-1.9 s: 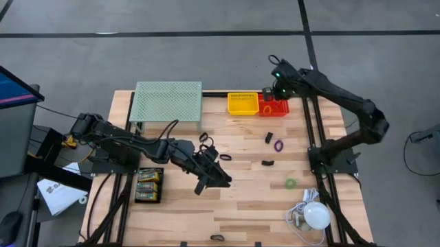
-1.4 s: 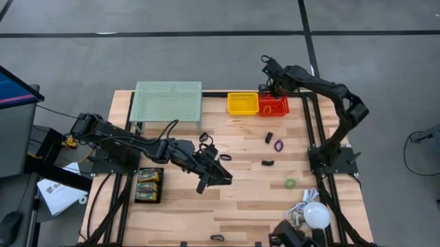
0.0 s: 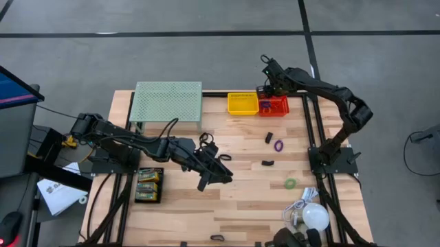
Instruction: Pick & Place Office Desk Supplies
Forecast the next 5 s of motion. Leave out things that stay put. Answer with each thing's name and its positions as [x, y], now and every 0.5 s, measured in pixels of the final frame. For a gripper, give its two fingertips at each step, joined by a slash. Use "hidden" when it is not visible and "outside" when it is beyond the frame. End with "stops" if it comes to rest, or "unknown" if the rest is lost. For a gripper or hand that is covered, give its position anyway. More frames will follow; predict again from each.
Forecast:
purple hair tie: [278, 145] [278, 145] [278, 145] [278, 145] hidden hidden hidden [256, 102] [265, 99] [268, 105] [269, 106]
robot's left gripper: [233, 176]/[232, 181] [234, 172]/[233, 177] [235, 174]/[233, 179] [233, 181]/[231, 186] [234, 176]/[233, 181] [234, 176]/[233, 181] [234, 176]/[233, 181] [235, 174]/[233, 179] [236, 171]/[235, 177] [236, 170]/[235, 175] [237, 166]/[236, 172]
robot's right gripper: [267, 94]/[273, 93] [266, 104]/[271, 103] [272, 133]/[278, 130] [274, 148]/[280, 145] [272, 152]/[278, 149] [273, 151]/[275, 149] [261, 152]/[261, 152] [260, 103]/[260, 103] [273, 100]/[273, 100] [275, 105]/[275, 105] [272, 102]/[277, 101]

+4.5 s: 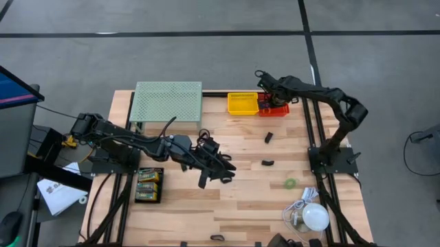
green hair tie: [290, 183] [290, 183] [290, 183] [290, 183] hidden hidden hidden hidden hidden hidden [269, 104]
robot's left gripper: [236, 170]/[235, 175] [237, 166]/[236, 172] [236, 169]/[235, 174] [234, 177]/[232, 183] [232, 185]/[230, 191] [233, 183]/[230, 189] [233, 182]/[231, 188] [233, 183]/[231, 188] [223, 200]/[221, 205] [224, 196]/[223, 201] [227, 188]/[227, 193]
robot's right gripper: [275, 105]/[275, 105] [272, 102]/[277, 101] [266, 130]/[270, 128] [274, 174]/[279, 169] [285, 186]/[292, 181] [285, 191]/[291, 187] [283, 190]/[285, 189] [256, 193]/[256, 193] [250, 137]/[250, 137] [270, 97]/[270, 97] [275, 105]/[275, 105]

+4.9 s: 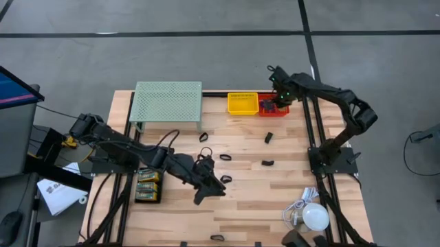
robot's left gripper: [226, 189]/[226, 194] [227, 186]/[227, 191] [227, 186]/[227, 191] [202, 159]/[202, 165] [176, 152]/[175, 157] [174, 166]/[175, 172] [184, 155]/[184, 161] [184, 160]/[184, 168] [183, 163]/[184, 171] [185, 163]/[186, 169] [191, 168]/[191, 168]
robot's right gripper: [277, 106]/[277, 106] [273, 102]/[274, 102] [265, 103]/[270, 100] [256, 130]/[259, 126] [253, 165]/[256, 161] [250, 162]/[253, 159] [254, 146]/[256, 144] [257, 143]/[259, 140] stops

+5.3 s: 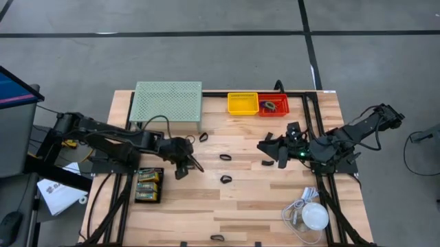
black hair tie: [185, 168] [185, 169] hidden [210, 162] [212, 147] [240, 118] [259, 84] hidden hidden hidden hidden
robot's left gripper: [194, 164]/[194, 164] [189, 167]/[189, 173] [192, 167]/[192, 173] [206, 166]/[206, 166] [210, 144]/[210, 144] [243, 118]/[243, 118] [261, 78]/[261, 78] [259, 66]/[259, 66] [252, 79]/[252, 79] [247, 100]/[247, 100] [243, 102]/[243, 102]
robot's right gripper: [257, 145]/[259, 143] [257, 145]/[259, 143] [257, 146]/[259, 143] [257, 146]/[259, 143] [258, 146]/[259, 144] [258, 147]/[260, 144] [253, 152]/[255, 149] [255, 159]/[256, 156] stops

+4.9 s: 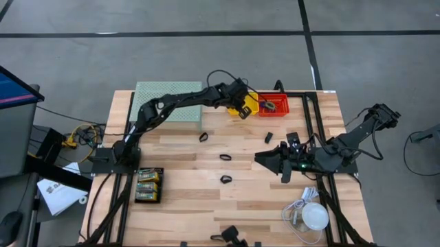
robot's left gripper: [243, 103]/[243, 103] [241, 100]/[242, 101] [240, 97]/[244, 101] [242, 111]/[243, 118] [207, 136]/[204, 145] [213, 134]/[206, 143] [212, 133]/[206, 142] [206, 134]/[200, 143] [209, 135]/[208, 137] [222, 143]/[221, 143] [254, 102]/[254, 102]
robot's right gripper: [255, 158]/[255, 155] [255, 158]/[255, 155] [255, 158]/[255, 155] [255, 157]/[255, 154] [256, 157]/[256, 152] [259, 160]/[258, 155] [268, 173]/[266, 166] [271, 178]/[269, 171] [270, 176]/[268, 169] [270, 174]/[268, 168] [274, 174]/[272, 168]

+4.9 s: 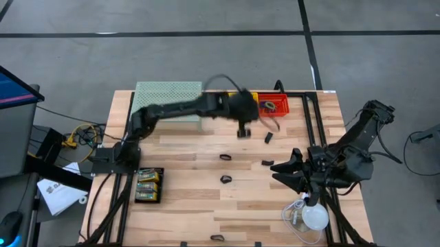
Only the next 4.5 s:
robot's left gripper: [255, 116]/[255, 116] [247, 71]/[247, 71] [249, 88]/[249, 88] [247, 97]/[247, 97] [245, 99]/[245, 99] [244, 97]/[247, 100] [247, 93]/[250, 97] [238, 120]/[238, 127] [224, 151]/[223, 158] [226, 152]/[225, 161]
robot's right gripper: [274, 175]/[271, 168] [274, 167]/[272, 161] [271, 158]/[269, 152] [271, 155]/[270, 150] [271, 155]/[270, 150] [271, 155]/[270, 150] [271, 156]/[270, 150] [271, 156]/[270, 150] [275, 163]/[273, 156] [276, 164]/[274, 158]

